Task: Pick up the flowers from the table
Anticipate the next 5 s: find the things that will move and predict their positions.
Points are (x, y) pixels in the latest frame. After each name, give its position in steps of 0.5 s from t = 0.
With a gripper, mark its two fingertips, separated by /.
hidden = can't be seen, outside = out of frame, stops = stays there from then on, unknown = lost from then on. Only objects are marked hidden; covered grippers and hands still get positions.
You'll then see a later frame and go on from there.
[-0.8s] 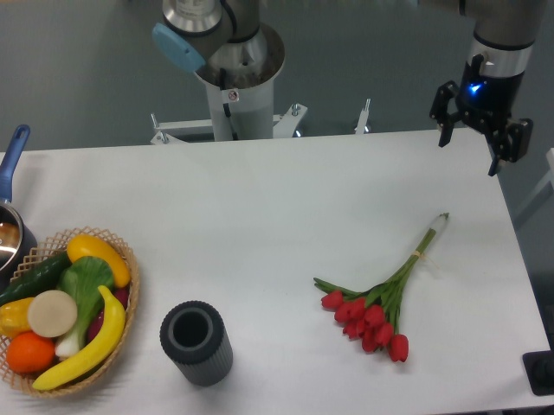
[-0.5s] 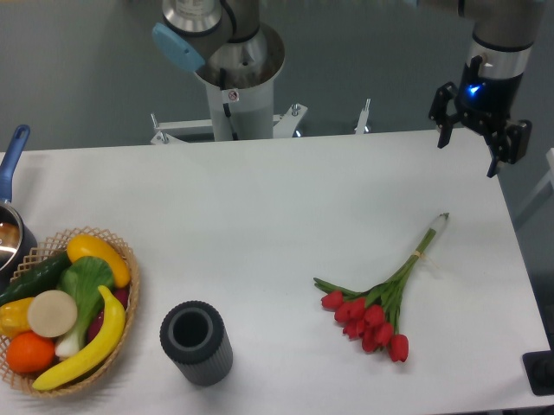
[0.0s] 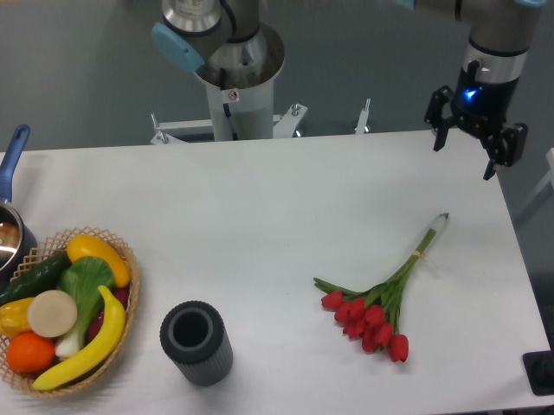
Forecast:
gripper: (486, 176)/(439, 150) (479, 189)/(428, 168) (458, 207)/(406, 189) (437, 235)/(389, 217) (434, 254)/(389, 234) (443, 274)/(398, 253) (436, 288)/(395, 263) (418, 280)/(382, 253) (412, 279)/(389, 262) (409, 277)/(396, 267) (406, 274)/(400, 270)

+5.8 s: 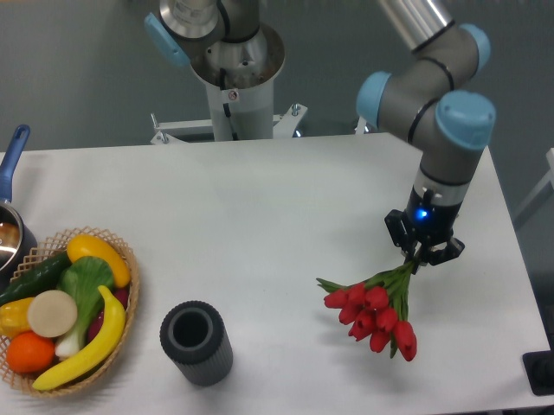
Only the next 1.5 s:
bunch of red tulips: (383, 297) (409, 280) (435, 263) (454, 250)
gripper: (417, 269)/(409, 265) (422, 266)/(413, 262) (442, 254)/(432, 251) (455, 241)/(444, 237)

